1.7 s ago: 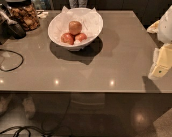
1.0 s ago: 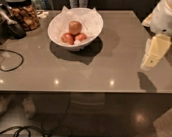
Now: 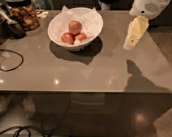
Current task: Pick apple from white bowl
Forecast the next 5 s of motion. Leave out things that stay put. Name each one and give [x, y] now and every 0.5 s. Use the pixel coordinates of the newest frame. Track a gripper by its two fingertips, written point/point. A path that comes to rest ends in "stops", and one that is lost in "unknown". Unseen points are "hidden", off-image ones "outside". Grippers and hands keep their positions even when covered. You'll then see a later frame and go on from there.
robot gripper with yellow fingers: [126, 48]/[129, 34] [117, 41]/[120, 28] [110, 36]/[113, 23] [103, 32]/[106, 19] [96, 28]/[99, 16] [89, 26]/[92, 14] [87, 26]/[89, 14] [84, 27]/[85, 15] [82, 28]/[83, 17] [80, 29]/[81, 18] [79, 30]/[81, 19]

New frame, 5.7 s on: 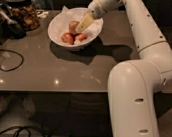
robot gripper with yellow fingers: [78, 32]/[80, 21] [76, 33]/[78, 22] [74, 35]/[76, 24] [75, 34]/[77, 23] [75, 34]/[77, 23] [75, 33]/[76, 25] [75, 32]/[76, 25] [75, 32]/[76, 25] [73, 30]/[75, 25] [71, 27]/[72, 23] [71, 26]/[72, 23]

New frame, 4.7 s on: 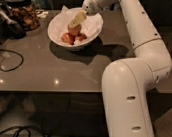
robot gripper with yellow fingers: [71, 26]/[72, 23] [71, 26]/[72, 23] [71, 26]/[72, 23] [71, 27]/[73, 18] [71, 28]/[74, 17] [70, 29]/[73, 18] [70, 31]/[72, 20] [70, 32]/[72, 21] [70, 33]/[73, 22] [71, 34]/[73, 24] [71, 33]/[73, 25]

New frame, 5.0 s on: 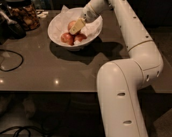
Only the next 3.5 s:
red-yellow apple: [74, 28] [74, 27] [74, 28] [75, 22] [75, 18] [74, 14] [72, 7] [73, 5]
robot gripper with yellow fingers: [71, 33]/[73, 25] [71, 33]/[73, 25] [71, 33]/[73, 26] [72, 28]/[74, 20] [71, 24]/[73, 16] [69, 19]/[71, 11] [67, 12]/[69, 4] [67, 9]/[69, 2]

